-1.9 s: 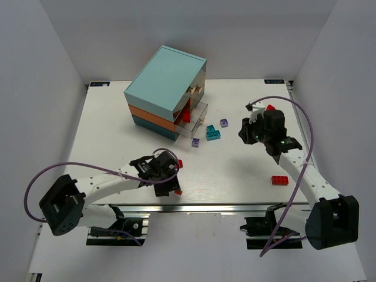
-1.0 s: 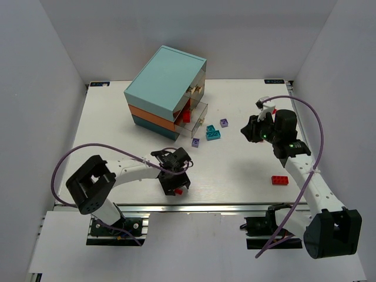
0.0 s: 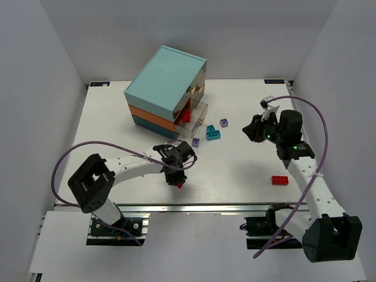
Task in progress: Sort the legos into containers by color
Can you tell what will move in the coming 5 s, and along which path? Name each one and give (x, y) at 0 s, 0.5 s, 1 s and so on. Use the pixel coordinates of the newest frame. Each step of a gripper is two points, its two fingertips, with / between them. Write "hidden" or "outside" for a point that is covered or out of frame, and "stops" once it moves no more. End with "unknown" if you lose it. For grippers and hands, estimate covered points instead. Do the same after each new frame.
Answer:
small red lego: (179, 185) hidden hidden hidden (190, 127) stops
square red lego: hidden hidden hidden hidden hidden hidden hidden (234, 116) (210, 95) hidden (194, 122)
robot's left gripper: (177, 184)/(180, 184) (189, 141)/(192, 142) (190, 121)/(192, 123) (187, 107)/(196, 114) (148, 128)/(161, 133) (143, 131)/(159, 137) (143, 131)/(160, 137) (147, 132)/(164, 140) (150, 134)/(167, 142) (154, 135)/(171, 146) (170, 157)/(174, 159)
robot's right gripper: (243, 129)/(247, 127) (243, 129)/(247, 128) (242, 131)/(248, 128) (243, 132)/(253, 129) (253, 138)/(268, 135) (256, 143)/(268, 140) (256, 138)/(263, 136) (247, 132)/(251, 130) (203, 99)/(206, 95) (189, 114)/(197, 105) (218, 114)/(219, 113)

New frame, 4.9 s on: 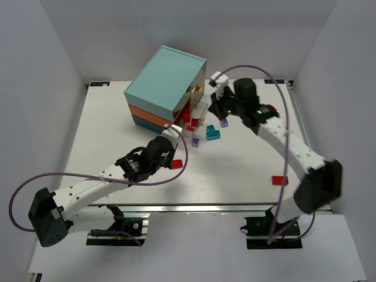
curved red lego: (176, 164) hidden hidden (175, 164) hidden hidden hidden hidden (183, 118) stops
robot's left gripper: (170, 153)/(173, 154) (168, 164)/(178, 171) (170, 160)/(178, 174) (178, 157)/(181, 165) (181, 164)/(184, 170) (194, 129)/(199, 135) (191, 104)/(198, 110) (191, 106)/(194, 108) (175, 122)/(187, 132) (173, 121)/(186, 131) (168, 120)/(182, 130)
robot's right gripper: (209, 109)/(209, 109) (223, 155)/(231, 137) (223, 157)/(230, 139) (223, 157)/(230, 138) (224, 156)/(231, 138) (234, 137)/(234, 137) (239, 134)/(239, 134) (239, 138)/(246, 130) (261, 156)/(272, 142) (275, 182)/(280, 165) (276, 183)/(279, 168)

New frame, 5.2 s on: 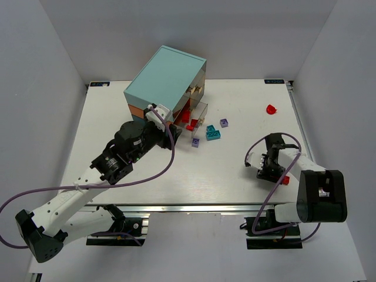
long red lego: (281, 179) (282, 176) hidden (196, 108) (190, 108) stops
rounded red lego: (271, 109) (271, 109) hidden (271, 109) (271, 109) hidden (271, 109) (272, 109) (275, 110) (259, 109) (239, 106)
robot's left gripper: (167, 119)/(181, 129) (165, 119)/(180, 129) (158, 118)/(173, 127) (152, 117)/(168, 125) (153, 117)/(169, 125) (155, 117)/(170, 126) (155, 118)/(170, 126) (156, 118)/(171, 127) (156, 118)/(171, 127) (156, 118)/(171, 127) (153, 116)/(168, 124)
robot's right gripper: (277, 182)/(280, 170) (268, 163)/(270, 157) (213, 127)/(216, 121) (191, 107)/(194, 101) (188, 108)/(194, 100) (250, 92)/(265, 90) (258, 99)/(274, 96) (266, 107)/(282, 105) (270, 110)/(279, 109) (264, 114)/(271, 113) (204, 104)/(209, 99)

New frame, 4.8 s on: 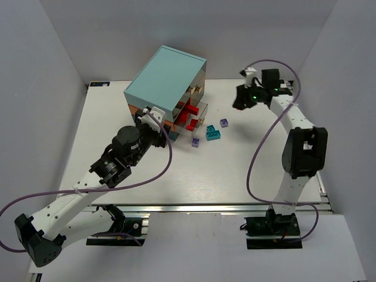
rounded red lego: (239, 106) hidden (194, 116) hidden (194, 116) (188, 115) hidden hidden hidden hidden hidden
clear drawer with gold knob: (192, 119) (192, 119) (192, 119) (192, 119) (191, 118) (186, 116) (183, 115) stops
robot's left gripper: (154, 117)/(170, 126) (152, 117)/(168, 125) (173, 127)/(175, 129) (207, 134)/(207, 134) (207, 126)/(207, 126) (195, 116)/(202, 122) (183, 113)/(193, 120) (183, 115)/(186, 117) (169, 121)/(177, 125) (150, 126)/(163, 131) (151, 126)/(165, 132)
robot's right gripper: (233, 106)/(239, 103) (190, 106)/(194, 101) (192, 108)/(193, 106) (234, 126)/(234, 126) (243, 123)/(243, 123) (243, 124)/(243, 124) (245, 123)/(245, 123) (243, 125)/(243, 125) (227, 133)/(233, 126) (205, 97)/(212, 99) (200, 89)/(204, 92)

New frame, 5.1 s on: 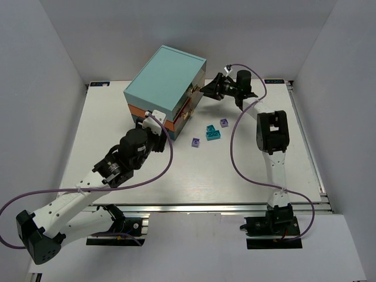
clear drawer with gold knob: (197, 89) (197, 89) (197, 89) (198, 90) (205, 93) stops
robot's right gripper: (200, 90)/(204, 94) (198, 88)/(201, 92) (196, 91)/(197, 93) (199, 92)/(200, 93) (214, 96)/(216, 101) (218, 106)/(220, 105) (220, 136)/(224, 125) (218, 145)/(218, 130) (213, 138)/(213, 126) (214, 139)/(214, 131) (215, 147)/(215, 142)

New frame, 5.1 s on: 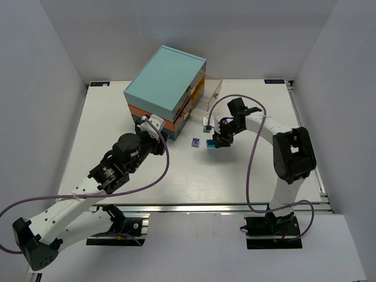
long teal lego: (213, 143) (209, 93) (205, 93) (205, 98) (205, 98) (205, 98) (205, 98) (205, 98) (205, 98) hidden hidden
robot's left gripper: (154, 127)/(168, 134) (157, 128)/(170, 136) (162, 130)/(174, 140) (180, 140)/(180, 140) (204, 133)/(215, 137) (199, 134)/(213, 137) (199, 128)/(212, 130) (201, 127)/(207, 127) (214, 123)/(220, 126) (207, 94)/(213, 96) (198, 90)/(211, 93)
robot's right gripper: (215, 146)/(215, 140) (210, 98)/(213, 92) (202, 85)/(208, 78) (224, 104)/(224, 104) (239, 129)/(248, 125) (248, 125)/(249, 125) (249, 125)/(249, 125) stops

